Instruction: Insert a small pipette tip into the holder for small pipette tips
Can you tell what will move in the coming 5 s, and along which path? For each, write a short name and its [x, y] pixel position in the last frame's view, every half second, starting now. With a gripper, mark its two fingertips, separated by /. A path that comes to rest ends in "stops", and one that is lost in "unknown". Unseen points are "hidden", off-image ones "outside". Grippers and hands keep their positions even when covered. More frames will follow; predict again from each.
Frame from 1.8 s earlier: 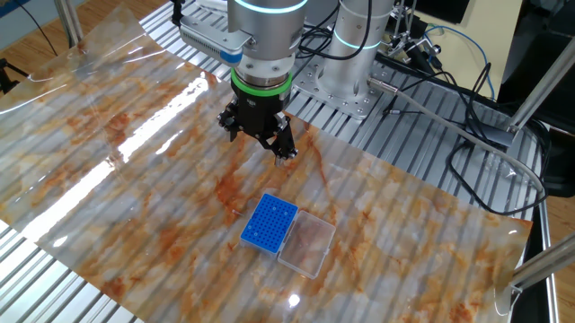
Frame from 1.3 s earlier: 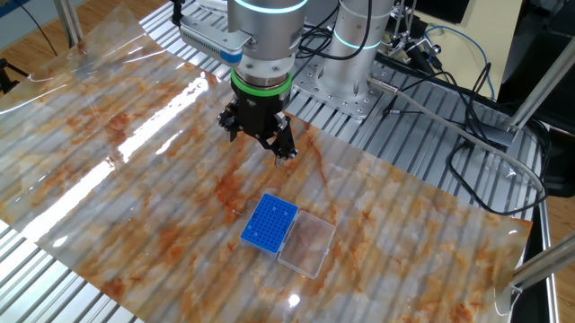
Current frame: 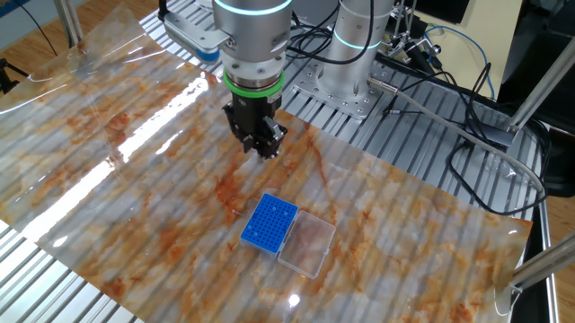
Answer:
black two-finger gripper: [245, 153]/[262, 161] [252, 157]/[255, 159] [251, 158]/[255, 159] [249, 161]/[252, 163] [245, 170]/[248, 171] [242, 180]/[245, 182] [241, 189]/[244, 191] [240, 195]/[243, 197] [239, 198]/[242, 200] stops

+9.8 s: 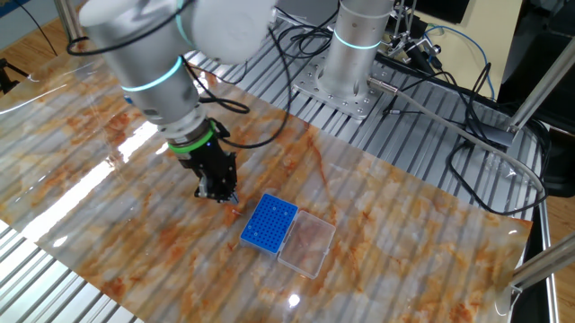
black two-finger gripper: [238, 202]/[235, 205] [237, 205]/[234, 209] [240, 205]/[234, 213] [240, 205]/[233, 214] stops

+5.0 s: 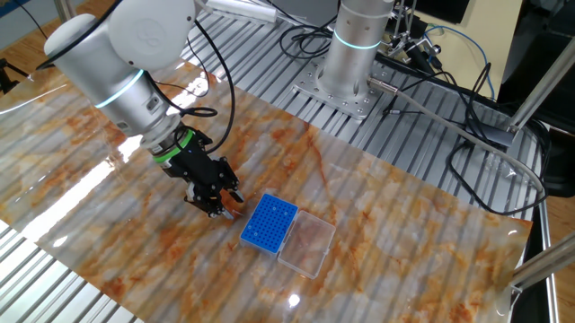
black two-finger gripper: [243, 202]/[233, 219] [243, 201]/[234, 218] [243, 201]/[234, 218] [243, 202]/[234, 217] [242, 205]/[236, 215] [242, 205]/[237, 214] [241, 206]/[237, 213] [241, 208]/[238, 211] [241, 205]/[238, 207] [241, 201]/[238, 204] [243, 198]/[240, 201]

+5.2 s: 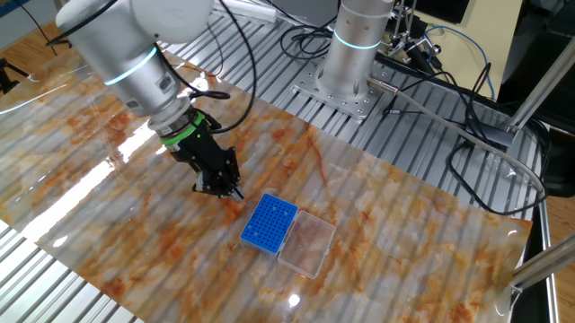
small clear pipette tip: [244, 202] [247, 202] [250, 201] [252, 201] [255, 202] [258, 203] [260, 205] [261, 207] stops
black two-finger gripper: [243, 197]/[241, 200] [246, 197]/[243, 200] [249, 197]/[246, 200] [252, 196]/[249, 199] [256, 197]/[252, 200] [259, 197]/[255, 200] [260, 200]/[256, 203] stops

